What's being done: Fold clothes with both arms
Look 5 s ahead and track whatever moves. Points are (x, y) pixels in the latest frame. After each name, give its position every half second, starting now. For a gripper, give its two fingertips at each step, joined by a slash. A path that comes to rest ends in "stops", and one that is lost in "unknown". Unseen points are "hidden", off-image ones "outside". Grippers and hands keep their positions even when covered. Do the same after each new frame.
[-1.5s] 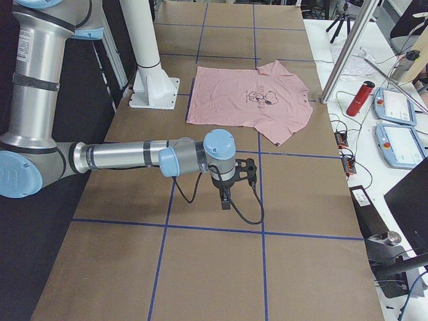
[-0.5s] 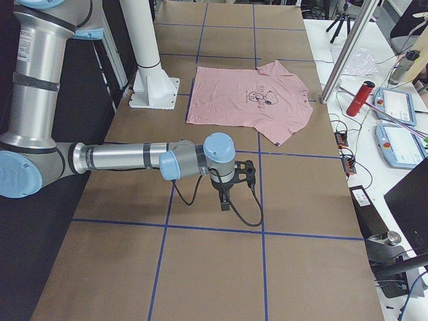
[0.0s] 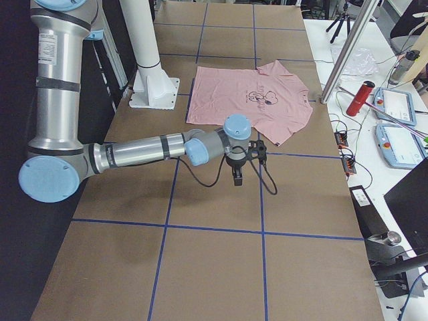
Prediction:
robot's right gripper: (238, 159)/(240, 178) (254, 128)/(254, 143) (265, 123)/(262, 136) (275, 133)/(271, 143) (279, 138)/(276, 146) (279, 140)/(277, 147) (279, 142)/(277, 148) (278, 144)/(278, 145) (281, 129)/(281, 129) (280, 117)/(280, 117) (280, 107)/(278, 114)

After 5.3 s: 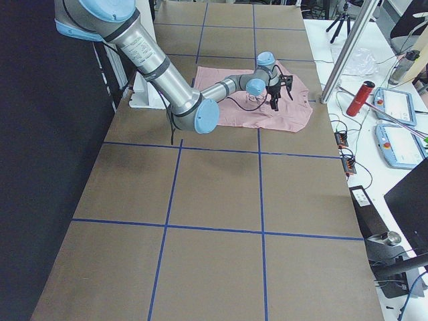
robot's left gripper: (245, 0)/(242, 4) (255, 24)/(255, 28) (269, 45)/(270, 51) (275, 57)/(276, 63) (276, 60)/(277, 64) (277, 62)/(278, 65) (278, 62)/(278, 64) (279, 63)/(279, 63) (278, 71)/(278, 71) (285, 77)/(285, 77) (278, 75)/(279, 77)
robot's right gripper: (279, 98)/(277, 111) (271, 105)/(268, 120) (259, 114)/(256, 130) (256, 116)/(253, 133) stops

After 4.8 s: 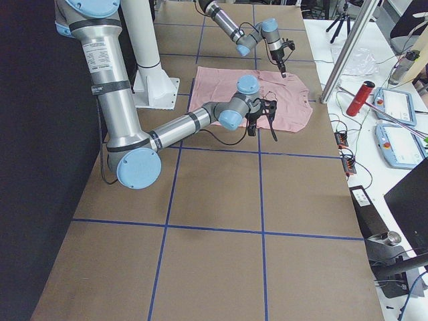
robot's left gripper: (284, 78)/(284, 78) (269, 70)/(271, 73) (255, 63)/(258, 64) (253, 63)/(256, 64) (252, 64)/(255, 65) (252, 64)/(255, 65) (251, 64)/(254, 66) (234, 63)/(238, 63) (211, 62)/(216, 65) (202, 64)/(207, 69) (202, 66)/(205, 69)
robot's right gripper: (257, 118)/(254, 134) (244, 113)/(240, 127) (210, 101)/(203, 112) (194, 108)/(187, 117) (194, 114)/(187, 122) (194, 117)/(187, 124) (191, 119)/(190, 120) (190, 115)/(190, 115) stops

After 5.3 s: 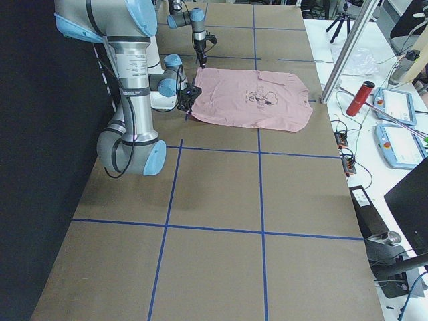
pink Snoopy T-shirt: (250, 99) (250, 99) (250, 99) (249, 98) (248, 99) (248, 99) (252, 99) (257, 98) (261, 98) stops
robot's left gripper: (202, 67)/(203, 69) (200, 67)/(202, 70) (200, 68)/(201, 69) (192, 66)/(192, 66) (181, 62)/(181, 62) (203, 63)/(203, 63) (232, 62)/(232, 62) (256, 61)/(256, 61) (267, 59)/(267, 59) (272, 61)/(272, 61) (272, 62)/(273, 62)
robot's right gripper: (191, 114)/(191, 114) (191, 114)/(191, 114) (191, 113)/(191, 114) (189, 113)/(189, 113) (184, 107)/(184, 108) (219, 101)/(218, 101) (252, 108)/(252, 108) (276, 113)/(276, 114) (282, 116)/(282, 117) (285, 119)/(284, 119) (285, 120)/(285, 120)

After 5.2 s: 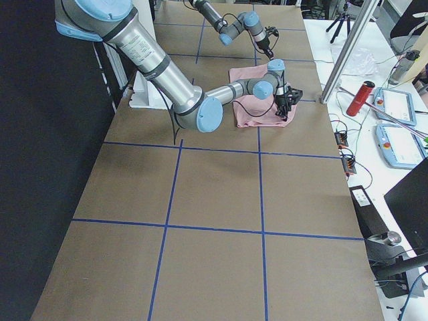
pink Snoopy T-shirt: (261, 97) (261, 97) (261, 97) (261, 97) (261, 97) (261, 97) (261, 97) (261, 97) (251, 101) (240, 106) (220, 110)
robot's left gripper: (273, 62)/(273, 62) (272, 63)/(272, 63) (271, 62)/(273, 64) (266, 55)/(269, 58) (264, 54)/(267, 56) (264, 54)/(267, 56) (264, 54)/(267, 56) (264, 54)/(267, 56) (264, 54)/(267, 56) (264, 54)/(267, 55) (254, 58)/(258, 59)
robot's right gripper: (286, 120)/(285, 121) (284, 121)/(284, 122) (286, 117)/(282, 124) (276, 109)/(269, 121) (250, 110)/(241, 122) (244, 116)/(235, 127) (242, 119)/(234, 128) (240, 124)/(237, 126) (236, 122)/(236, 122) (204, 116)/(204, 116) (173, 109)/(173, 109)

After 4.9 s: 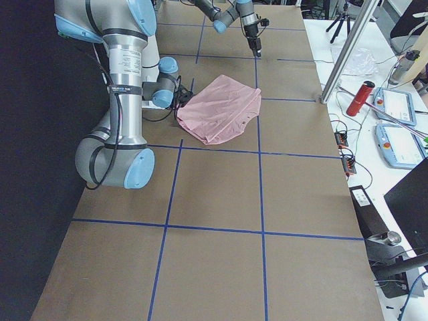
pink Snoopy T-shirt: (221, 110) (217, 111) (213, 111) (211, 111) (211, 111) (211, 111) (211, 111) (217, 108) (227, 103) (233, 100) (237, 99)
robot's left gripper: (257, 57)/(260, 58) (243, 60)/(246, 61) (223, 67)/(228, 69) (213, 75)/(218, 80) (213, 75)/(218, 80) (214, 76)/(218, 80) (214, 77)/(218, 81) (220, 78)/(220, 78) (238, 71)/(238, 71) (269, 74)/(269, 74) (275, 73)/(277, 74)
robot's right gripper: (177, 110)/(177, 110) (169, 105)/(167, 108) (198, 94)/(187, 106) (212, 99)/(201, 111) (213, 102)/(202, 115) (213, 104)/(202, 116) (213, 104)/(202, 117) (213, 105)/(202, 117) (213, 104)/(202, 116) (214, 99)/(203, 111) (210, 93)/(201, 105)

